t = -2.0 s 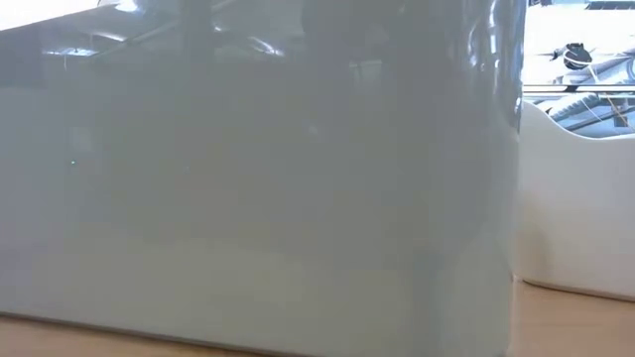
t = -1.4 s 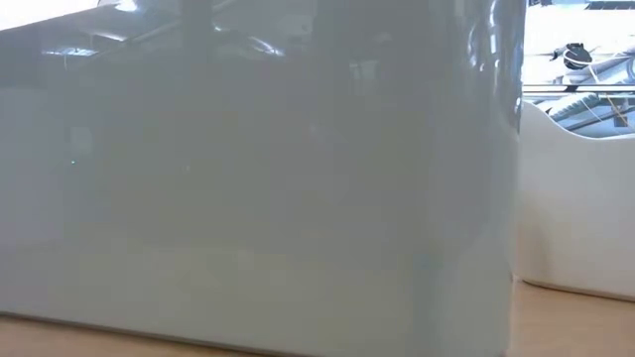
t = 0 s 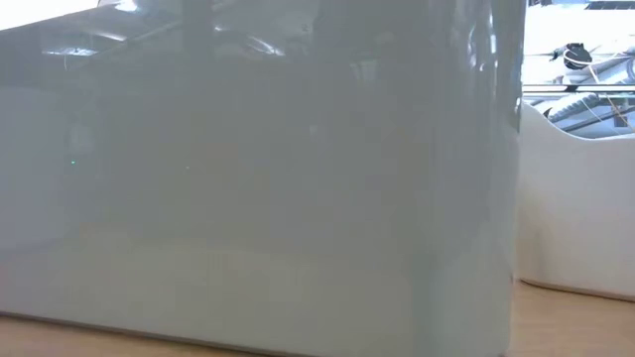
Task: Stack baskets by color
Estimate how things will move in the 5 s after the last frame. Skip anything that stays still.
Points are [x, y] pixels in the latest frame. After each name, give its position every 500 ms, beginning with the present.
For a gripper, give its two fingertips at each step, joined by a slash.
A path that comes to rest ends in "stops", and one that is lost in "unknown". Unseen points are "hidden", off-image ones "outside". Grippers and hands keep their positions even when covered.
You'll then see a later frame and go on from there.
white plastic basket: [573, 206] [593, 190] [598, 134] [587, 54] [571, 43] [567, 35] [566, 35] [562, 38] [546, 20] hidden hidden

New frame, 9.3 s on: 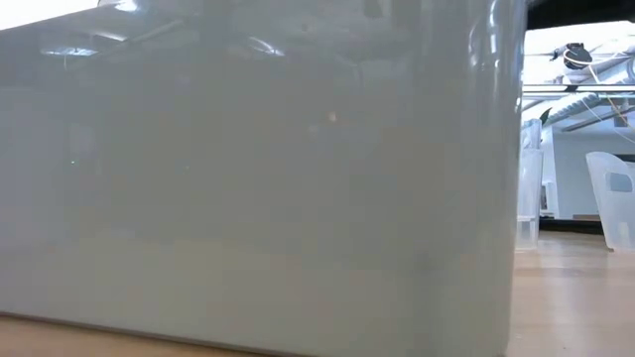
right gripper: [514, 27]/[501, 7] [519, 28]/[504, 7] [524, 29]/[507, 8] [529, 31]/[510, 8] [529, 31]/[510, 8] [531, 34]/[510, 12] [506, 44]/[487, 17] [473, 61]/[457, 22] [458, 67]/[443, 23] [451, 69]/[437, 24] [451, 69]/[437, 24]

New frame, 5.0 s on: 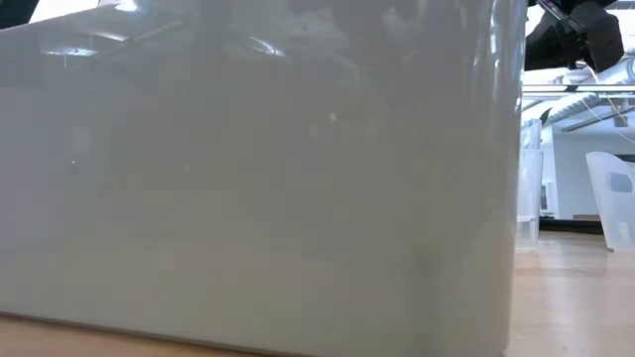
right gripper: [451, 69]/[437, 24] [450, 68]/[439, 36] [449, 66]/[442, 48] [449, 66]/[442, 49] [449, 66]/[442, 51] [449, 66]/[442, 52] [449, 66]/[442, 52] [454, 66]/[446, 51] [459, 65]/[450, 51] stops

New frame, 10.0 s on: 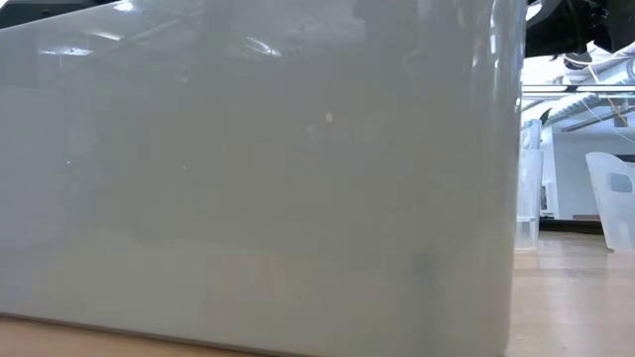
glossy gray basket: [248, 171] [248, 171] [248, 171] [248, 171] [248, 171] [248, 171] [248, 171] [248, 171] [248, 171] [274, 171] [300, 171]

